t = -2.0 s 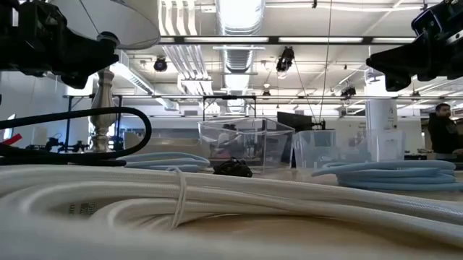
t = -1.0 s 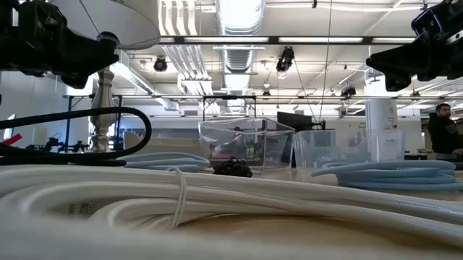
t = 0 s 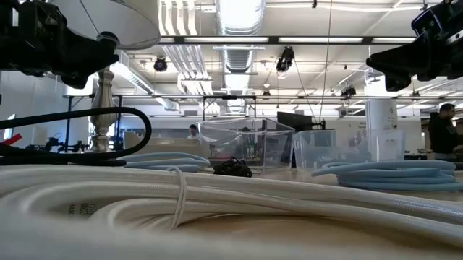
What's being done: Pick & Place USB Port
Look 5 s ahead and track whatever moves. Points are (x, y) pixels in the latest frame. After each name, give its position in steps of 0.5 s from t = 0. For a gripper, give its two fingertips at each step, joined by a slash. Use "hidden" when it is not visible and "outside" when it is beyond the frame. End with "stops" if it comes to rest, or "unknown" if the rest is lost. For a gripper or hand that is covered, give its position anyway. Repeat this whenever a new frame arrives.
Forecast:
robot's left gripper: (118, 65)/(114, 58) (118, 65)/(114, 58) (118, 65)/(114, 58) (118, 65)/(114, 58) (118, 65)/(114, 59) (118, 65)/(115, 59) (119, 71)/(117, 63) (130, 56)/(127, 48) (121, 51)/(107, 39) (112, 86)/(98, 72) (99, 83)/(85, 56)
robot's right gripper: (369, 61)/(367, 63) (369, 61)/(367, 63) (369, 61)/(367, 63) (369, 61)/(367, 63) (369, 61)/(367, 63) (369, 61)/(367, 63) (369, 61)/(367, 63) (369, 61)/(367, 63) (369, 61)/(367, 63) (369, 42)/(366, 45) (363, 31)/(362, 34)

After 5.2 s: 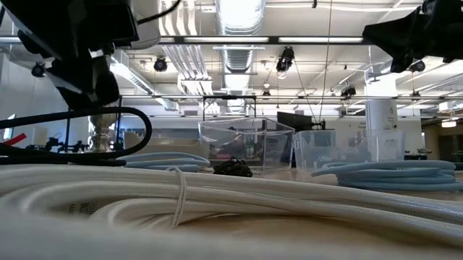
loose black cable: (71, 139) (66, 139) (62, 140) (61, 140) (62, 139) (62, 139) (72, 121) (99, 102) (151, 83) (175, 83) (164, 113)
robot's left gripper: (89, 90)/(75, 60) (73, 150)/(65, 125) (59, 185)/(54, 167) (62, 103)/(63, 68) (69, 138)/(73, 109) (80, 134)/(83, 112) (117, 75)/(117, 73) (148, 43)/(148, 43) (180, 34)/(181, 34) (183, 49)/(183, 49) (174, 91)/(174, 92)
robot's right gripper: (363, 32)/(362, 34) (361, 29)/(358, 36) (331, 29)/(330, 36) (297, 42)/(297, 45) (283, 42)/(284, 44) stops

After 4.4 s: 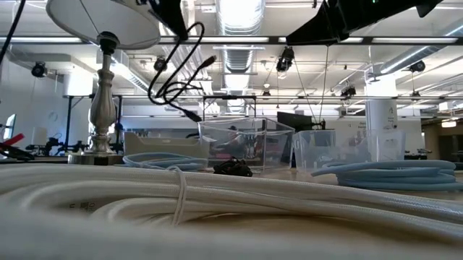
loose black cable: (179, 76) (165, 108) (161, 129) (161, 137) (161, 144) (164, 146) stops
robot's left gripper: (185, 41)/(185, 41) (173, 84)/(174, 84) (163, 110)/(163, 111) (161, 130)/(162, 132) (161, 128)/(163, 134) (161, 109)/(165, 118) (177, 97)/(181, 101) (179, 62)/(180, 61) (195, 58)/(196, 43) (207, 126)/(221, 115) (222, 167)/(243, 160)
robot's right gripper: (286, 41)/(286, 43) (286, 41)/(286, 43) (286, 41)/(286, 43) (286, 41)/(286, 43) (286, 41)/(286, 43) (289, 43)/(288, 46) (288, 61)/(287, 66) (308, 91)/(310, 97) (309, 116)/(312, 120) (310, 103)/(313, 108) (310, 97)/(308, 98)

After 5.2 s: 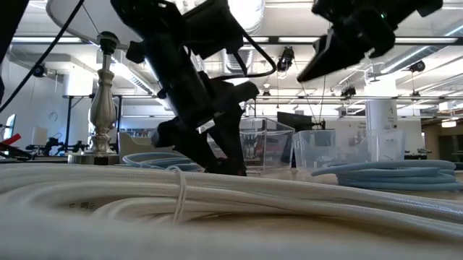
black cable bundle with red tie: (226, 168) (216, 168) (209, 160) (204, 119) (175, 81) (161, 88) (160, 112) (163, 136) (165, 146) stops
robot's left gripper: (218, 176)/(240, 170) (218, 183)/(232, 180) (225, 179)/(229, 178) (229, 117)/(232, 115) (194, 78)/(196, 77) (175, 91)/(177, 91) (171, 115)/(172, 116) (179, 138)/(180, 140) (177, 152)/(179, 155) (179, 139)/(183, 144) (189, 118)/(194, 121)
robot's right gripper: (300, 79)/(297, 79) (291, 58)/(287, 56) (291, 58)/(286, 55) (290, 57)/(285, 54) (289, 55)/(284, 53) (285, 49)/(282, 50) (286, 51)/(285, 53) (291, 63)/(290, 66) (290, 71)/(290, 74) (290, 71)/(289, 74) (295, 67)/(294, 70)

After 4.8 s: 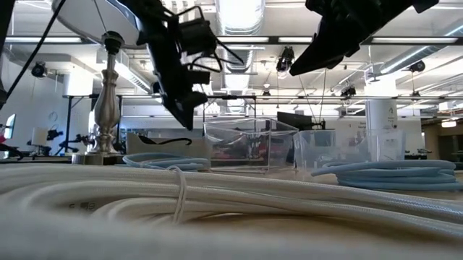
black cable bundle: hidden hidden hidden hidden hidden hidden hidden hidden (456, 152) (424, 124) (384, 97)
robot's left gripper: (185, 124)/(189, 128) (194, 115)/(199, 117) (205, 97)/(210, 99) (205, 97)/(210, 98) (206, 96)/(211, 97) (209, 94)/(215, 95) (209, 94)/(215, 95) (210, 94)/(215, 95) (212, 93)/(217, 94) (226, 87)/(230, 86) (241, 74)/(244, 72)
robot's right gripper: (292, 70)/(291, 73) (314, 73)/(312, 78) (401, 121)/(403, 122) (458, 142)/outside outside outside outside outside outside (412, 118)/(412, 119) (364, 85)/(364, 86)

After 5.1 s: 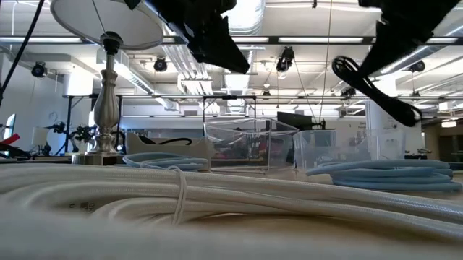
black cable bundle: (376, 92) (351, 71) (327, 51) (305, 34) (297, 30) (289, 27) (284, 24) (279, 22) (276, 29) (263, 55) (252, 76)
robot's left gripper: (245, 72)/(247, 70) (270, 55)/(271, 47) (273, 49)/(276, 41) (283, 48)/(286, 39) (283, 44)/(287, 36) (284, 40)/(288, 31) (285, 40)/(288, 30) (285, 39)/(288, 31) (284, 44)/(286, 40) (272, 75)/(274, 73) (242, 96)/(244, 96)
robot's right gripper: (355, 77)/(356, 77) (323, 43)/(324, 44) (308, 22)/(309, 23) (297, 15)/(298, 16) (292, 7)/(292, 8) (280, 3)/(281, 5) outside outside (268, 3)/(269, 7) stops

